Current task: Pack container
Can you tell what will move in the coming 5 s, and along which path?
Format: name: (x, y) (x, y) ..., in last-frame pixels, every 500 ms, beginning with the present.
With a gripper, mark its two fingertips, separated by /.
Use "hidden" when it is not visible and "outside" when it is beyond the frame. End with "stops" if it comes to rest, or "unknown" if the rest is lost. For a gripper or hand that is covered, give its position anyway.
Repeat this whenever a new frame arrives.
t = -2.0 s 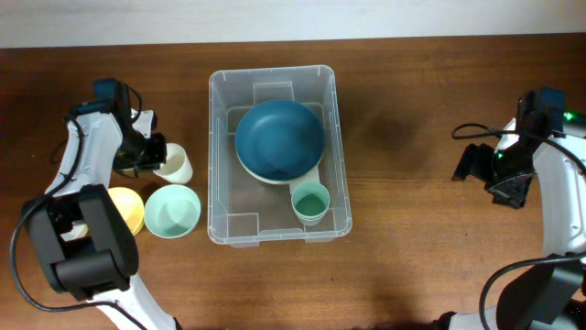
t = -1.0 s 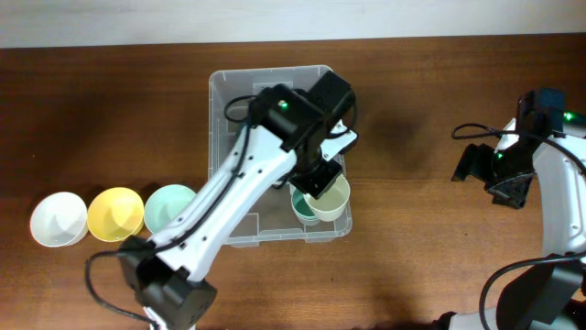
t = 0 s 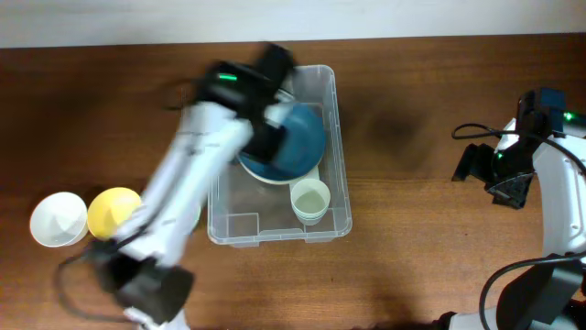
white bowl: (59, 219) (59, 219) (59, 219) (60, 221) (65, 221) (89, 198) (125, 162) (160, 126) (252, 184) (259, 203) (253, 207)
yellow bowl: (115, 214) (115, 214) (115, 214) (115, 214) (120, 215) (125, 215) (128, 215) stops
mint green bowl: (172, 211) (172, 211) (172, 211) (172, 211) (177, 211) (182, 211) (185, 210) stops
robot's left gripper: (247, 149)/(273, 160) (45, 184)/(78, 164) (58, 257)/(78, 230) (60, 265)/(78, 235) (60, 252)/(66, 242) (64, 244)/(65, 243) (45, 226)/(45, 226) (141, 140)/(141, 140) (236, 188)/(236, 188) (230, 202)/(230, 202) (214, 196)/(234, 198)

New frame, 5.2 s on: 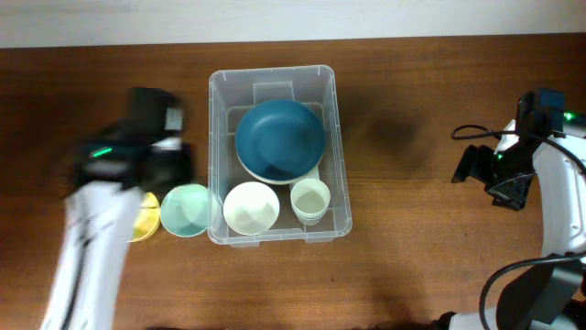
yellow bowl: (131, 214) (131, 214) (133, 214) (132, 210) (142, 156) (247, 176) (252, 206) stops
mint green bowl: (188, 210) (188, 210) (188, 210) (188, 210) (188, 210) (188, 210) (188, 210) (188, 210) (188, 210) (180, 203) (180, 175)
robot's left gripper: (164, 174)/(191, 169) (83, 238)/(108, 214) (112, 241)/(120, 233) (117, 231)/(117, 231) (118, 154)/(118, 154) (225, 180)/(225, 180) (216, 196)/(237, 197) (84, 178)/(119, 162) (149, 228)/(174, 213) (164, 218)/(164, 218) (136, 174)/(136, 174)

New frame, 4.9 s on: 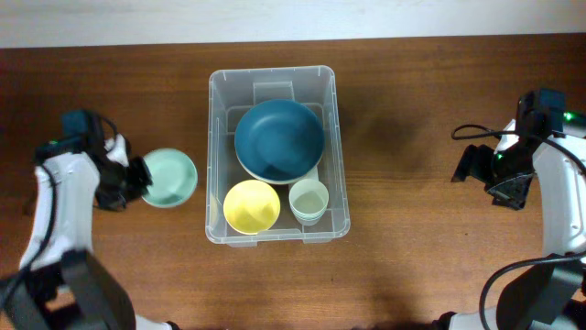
mint green bowl: (168, 178) (225, 164) (253, 202) (251, 204) stops
robot's left gripper: (147, 192)/(147, 192) (199, 170)/(199, 170) (216, 192)/(233, 194) (201, 160)/(226, 161) (131, 126)/(182, 116) (122, 146)/(176, 136) (119, 233)/(176, 223) (117, 244)/(173, 232) stops
robot's right gripper: (453, 180)/(489, 200) (453, 180)/(489, 200) (453, 180)/(489, 200) (447, 163)/(485, 179) (396, 88)/(445, 89) (418, 108)/(472, 111) (432, 210)/(484, 216) (437, 221)/(490, 227) (437, 228)/(488, 235) (423, 209)/(472, 212) (416, 199)/(464, 200)

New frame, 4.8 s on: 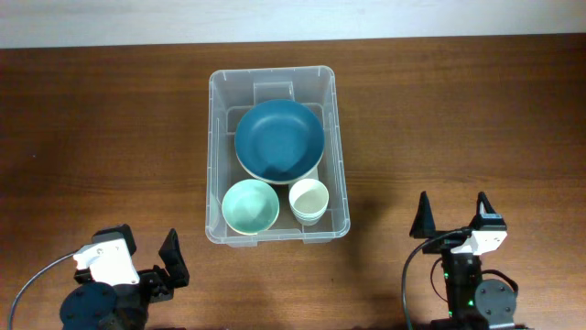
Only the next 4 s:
robot's left gripper: (117, 244)/(174, 232) (117, 244)/(174, 232) (117, 244)/(174, 232) (127, 240)/(179, 228) (136, 210)/(189, 207) (144, 208)/(196, 210) stops
robot's right gripper: (424, 193)/(475, 194) (415, 200)/(463, 200) stops

